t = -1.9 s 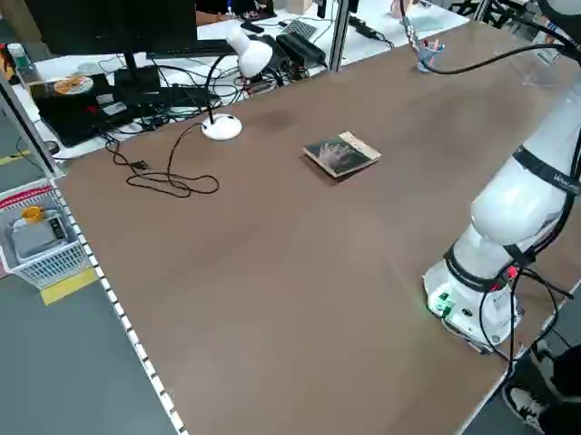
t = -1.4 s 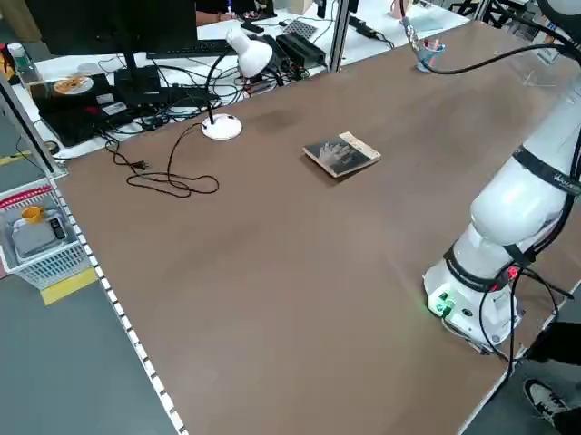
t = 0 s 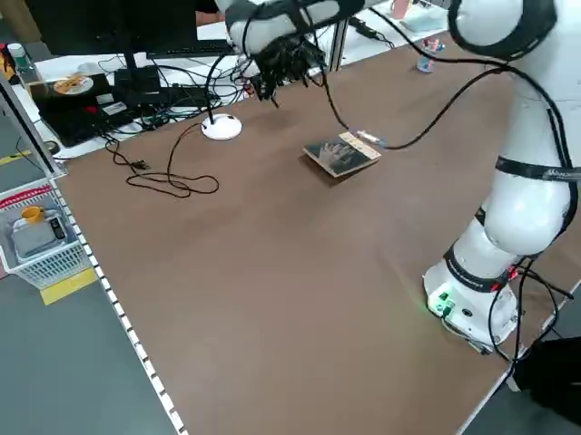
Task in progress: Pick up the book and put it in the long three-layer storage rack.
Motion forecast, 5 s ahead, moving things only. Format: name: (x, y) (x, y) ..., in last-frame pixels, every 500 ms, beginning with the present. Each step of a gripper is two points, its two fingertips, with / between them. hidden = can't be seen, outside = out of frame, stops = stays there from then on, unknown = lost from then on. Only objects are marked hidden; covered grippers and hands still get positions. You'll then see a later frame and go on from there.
black two-finger gripper: (278, 108)/(307, 87) (281, 125)/(309, 103) (285, 141)/(311, 118) (288, 153)/(314, 130) (292, 158)/(317, 135) (295, 160)/(319, 138) (299, 161)/(321, 139) (303, 162)/(323, 140) (307, 162)/(324, 141) stops

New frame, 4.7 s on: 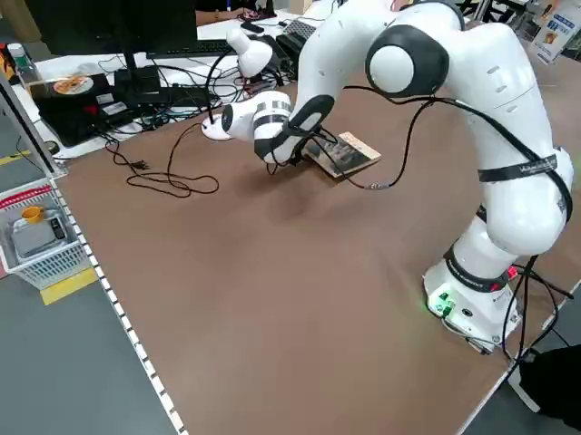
dark-covered paperback book: (342, 154) (342, 154) (342, 154) (342, 154) (343, 154) (345, 154) (346, 154) (346, 154) (345, 147) (346, 135) (358, 103)
black two-finger gripper: (310, 160)/(324, 141) (312, 160)/(324, 142) (314, 160)/(324, 143) (316, 160)/(324, 144) (318, 158)/(324, 146) (319, 157)/(323, 149) (320, 155)/(322, 150) (320, 153)/(322, 148) (320, 142)/(322, 138) (323, 126)/(325, 121) (336, 90)/(338, 85)

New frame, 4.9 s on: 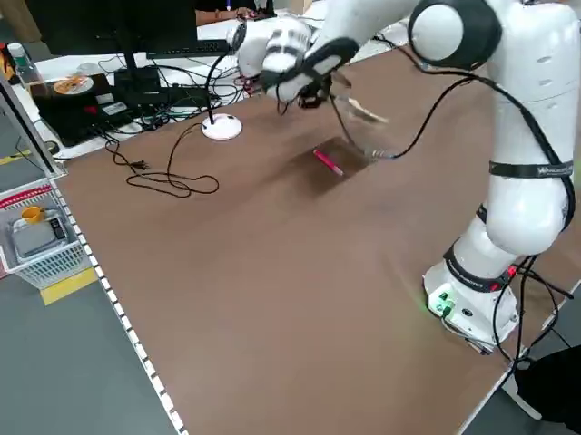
dark-covered paperback book: (356, 106) (368, 90) (380, 75) (394, 60) (412, 48) hidden hidden hidden hidden hidden hidden
black two-finger gripper: (333, 93)/(335, 89) (347, 76)/(349, 71) (361, 58)/(363, 54) (377, 42)/(378, 37) (398, 31)/(400, 26) (419, 32)/(421, 27) (440, 32)/(442, 28) (455, 34)/(457, 29) (466, 36)/(467, 31) (474, 38)/(476, 34) (479, 40)/(481, 36)

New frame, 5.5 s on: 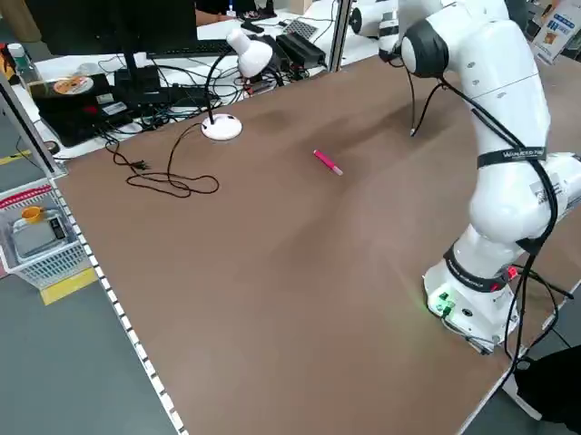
black two-finger gripper: (484, 43)/(486, 38) (489, 43)/(491, 39) (493, 44)/(494, 39) (496, 44)/(498, 40) (499, 45)/(501, 40) (502, 45)/(504, 41) (504, 45)/(506, 41) (508, 47)/(510, 42) (512, 48)/(513, 44) stops

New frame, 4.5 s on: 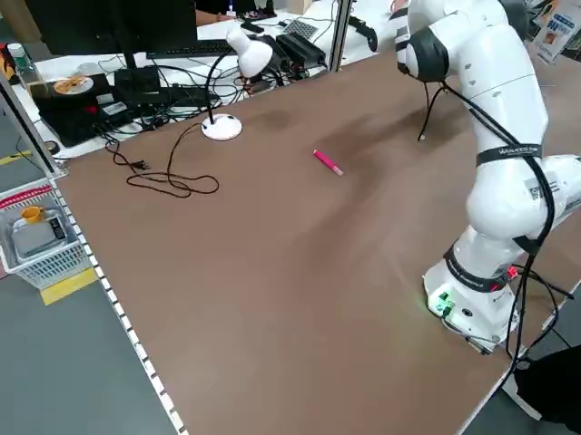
black two-finger gripper: (513, 49)/(515, 44) (513, 49)/(515, 44) (513, 49)/(515, 44) (512, 50)/(515, 43) (510, 52)/(514, 40) (507, 54)/(514, 37) (493, 52)/(502, 34) (471, 48)/(482, 31) (449, 44)/(462, 27) (428, 42)/(445, 27) (408, 41)/(430, 29)

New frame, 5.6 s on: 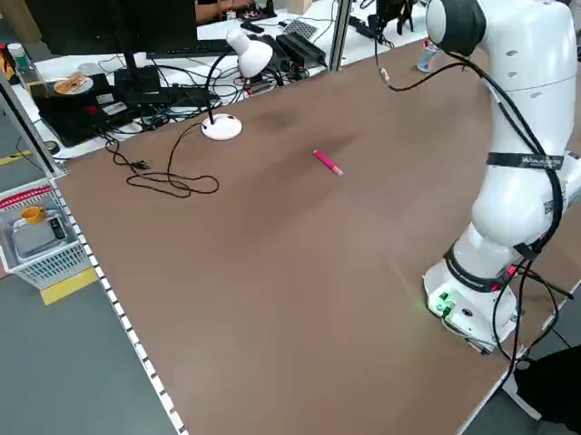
black two-finger gripper: (383, 39)/(411, 31) (374, 40)/(405, 32) (365, 42)/(399, 33) (356, 43)/(392, 34) (350, 50)/(382, 42) (343, 55)/(371, 50) (331, 57)/(359, 54) (321, 59)/(351, 58) (326, 59)/(355, 56) (330, 58)/(360, 54) (332, 58)/(362, 53)

